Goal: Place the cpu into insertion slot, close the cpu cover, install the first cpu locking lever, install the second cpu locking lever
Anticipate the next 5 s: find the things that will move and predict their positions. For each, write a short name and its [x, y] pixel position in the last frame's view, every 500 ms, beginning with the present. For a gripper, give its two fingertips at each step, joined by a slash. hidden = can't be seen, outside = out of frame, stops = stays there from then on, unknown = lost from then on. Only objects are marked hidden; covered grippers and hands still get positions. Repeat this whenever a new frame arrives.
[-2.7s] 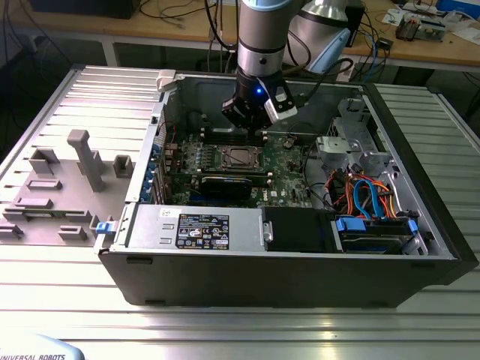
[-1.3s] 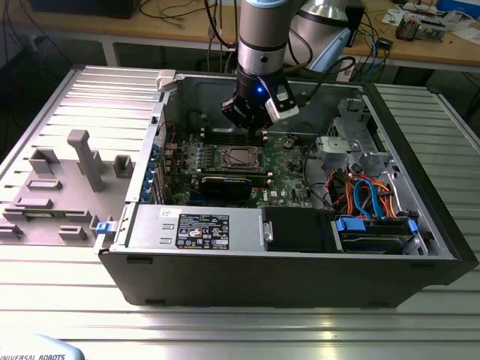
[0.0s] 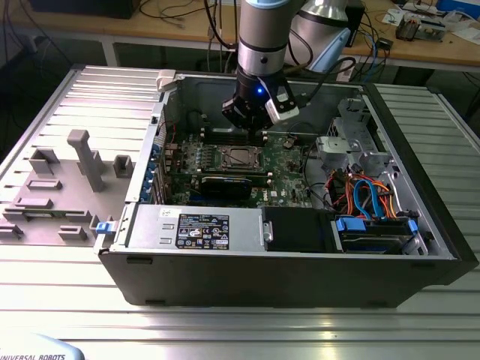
gripper: [251, 140]/[251, 140] [251, 141]/[251, 141] [252, 139]/[251, 139] [252, 140]/[252, 140] [252, 142]/[252, 142] [252, 142]/[252, 142] [252, 142]/[252, 142] [252, 142]/[252, 142] [249, 158]/[249, 158] [245, 158]/[244, 158] [237, 158]/[236, 158]

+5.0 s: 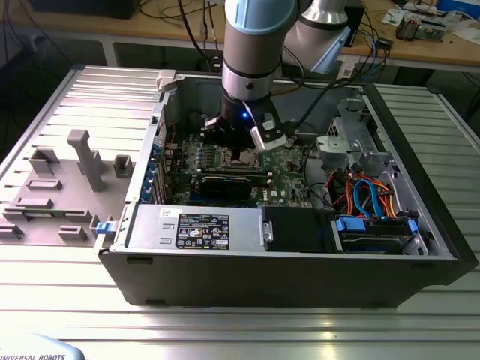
second metal cpu locking lever: [236, 160] [236, 162] [235, 164] [235, 165] [235, 166] stops
gripper: [237, 158]/[236, 158] [234, 160]/[233, 160] [233, 163]/[233, 163] [233, 163]/[232, 163] [232, 163]/[232, 163] [230, 165]/[229, 165] [227, 168]/[226, 168] [224, 170]/[224, 170] stops

